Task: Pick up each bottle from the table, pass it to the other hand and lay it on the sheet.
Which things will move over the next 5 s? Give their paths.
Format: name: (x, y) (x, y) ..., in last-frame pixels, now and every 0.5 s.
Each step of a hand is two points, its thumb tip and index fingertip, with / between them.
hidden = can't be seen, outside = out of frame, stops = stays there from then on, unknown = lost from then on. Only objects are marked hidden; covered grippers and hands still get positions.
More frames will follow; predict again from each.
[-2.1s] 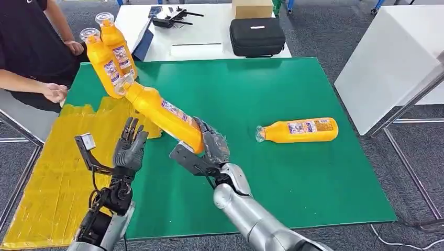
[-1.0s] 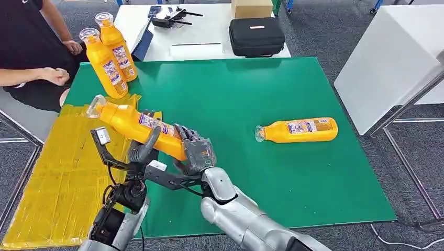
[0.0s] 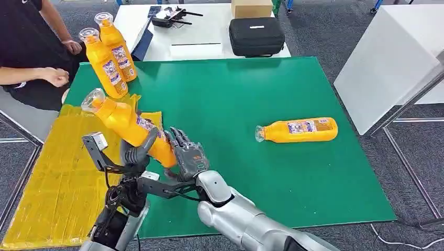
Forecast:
orange juice bottle: (132, 129) (114, 126) (120, 141) (128, 144) (129, 145) (127, 143) (117, 127) (104, 94) (91, 60) (86, 49) (86, 52)
orange juice bottle: (298, 130) (298, 130) (298, 130) (298, 130) (298, 130) (298, 130) (298, 130) (297, 131) (296, 131) (292, 134) (286, 139)
left robot hand: (156, 129)/(144, 115) (130, 134)/(118, 106) (129, 146)/(126, 123) (138, 145)/(134, 124) (136, 139)/(127, 115) (120, 128)/(105, 101) (117, 126)/(103, 97) (120, 124)/(108, 93) (124, 121)/(113, 89) (128, 118)/(117, 85) (131, 116)/(122, 82)
right robot hand: (165, 172)/(164, 130) (212, 157)/(210, 120) (243, 136)/(257, 105) (278, 135)/(292, 106) (311, 140)/(321, 113) (345, 136)/(357, 109) (339, 137)/(351, 112) (326, 139)/(336, 115) (314, 141)/(322, 119) (301, 144)/(307, 121) (288, 148)/(291, 122)
human hand on the left: (65, 71)/(67, 76) (69, 40)/(73, 40) (61, 12)/(65, 10) (64, 14)/(69, 12) (76, 50)/(86, 47) (82, 109)/(101, 106) (83, 126)/(112, 122) (83, 99)/(105, 103) (83, 72)/(98, 84) (84, 63)/(95, 77) (85, 68)/(95, 77)

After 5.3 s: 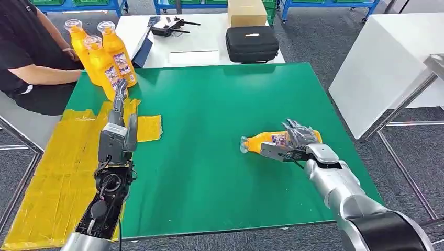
orange juice bottle: (86, 53) (86, 50) (87, 46) (87, 46) (87, 46) (87, 46) (83, 51) (79, 56) (80, 52) (80, 49) (80, 46)
orange juice bottle: (283, 142) (286, 142) (289, 142) (289, 142) (289, 142) (289, 142) (279, 146) (261, 146) (225, 130) (188, 114) (164, 108)
left robot hand: (133, 114)/(124, 80) (128, 118)/(120, 85) (121, 123)/(112, 89) (118, 121)/(109, 86) (118, 119)/(109, 84) (117, 117)/(110, 83) (116, 109)/(110, 76) (119, 102)/(112, 70) (132, 106)/(115, 75) (146, 110)/(118, 80) (154, 112)/(120, 83)
right robot hand: (280, 150)/(282, 123) (291, 132)/(295, 102) (316, 96)/(321, 64) (313, 104)/(318, 73) (302, 146)/(300, 110) (297, 153)/(300, 126) (285, 156)/(289, 132) (268, 157)/(271, 135) (235, 149)/(239, 122) (202, 141)/(207, 110) (180, 138)/(185, 104)
human hand on the left: (85, 70)/(95, 77) (86, 66)/(96, 73) (87, 59)/(96, 66) (87, 58)/(96, 64) (87, 58)/(96, 64) (87, 59)/(96, 65) outside outside outside outside outside
human hand on the right: (71, 57)/(79, 59) (73, 53)/(80, 55) (74, 48)/(82, 50) (74, 48)/(82, 50) (74, 48)/(82, 50) (74, 48)/(82, 50) (70, 54)/(78, 56) (66, 60)/(74, 62) (67, 56)/(75, 58) (69, 52)/(76, 54) (69, 49)/(77, 51)

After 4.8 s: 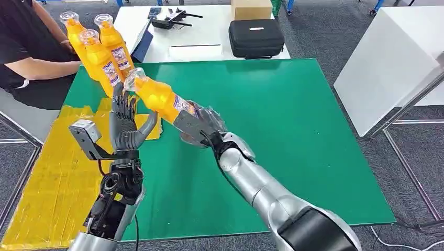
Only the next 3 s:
orange juice bottle: (167, 104) (161, 113) (153, 90) (153, 107) (144, 127) (143, 125) (139, 114)
left robot hand: (154, 112)/(120, 83) (153, 111)/(119, 82) (169, 108)/(144, 87) (176, 118)/(149, 101) (173, 124)/(146, 103) (171, 123)/(152, 107) (164, 112)/(142, 95)
right robot hand: (182, 137)/(187, 102) (176, 139)/(182, 108) (171, 119)/(177, 86) (169, 136)/(175, 105) (164, 153)/(167, 118) (165, 156)/(169, 120) (171, 167)/(176, 123)
human hand on the left: outside outside outside outside outside (70, 38)/(77, 38) (64, 8)/(67, 2)

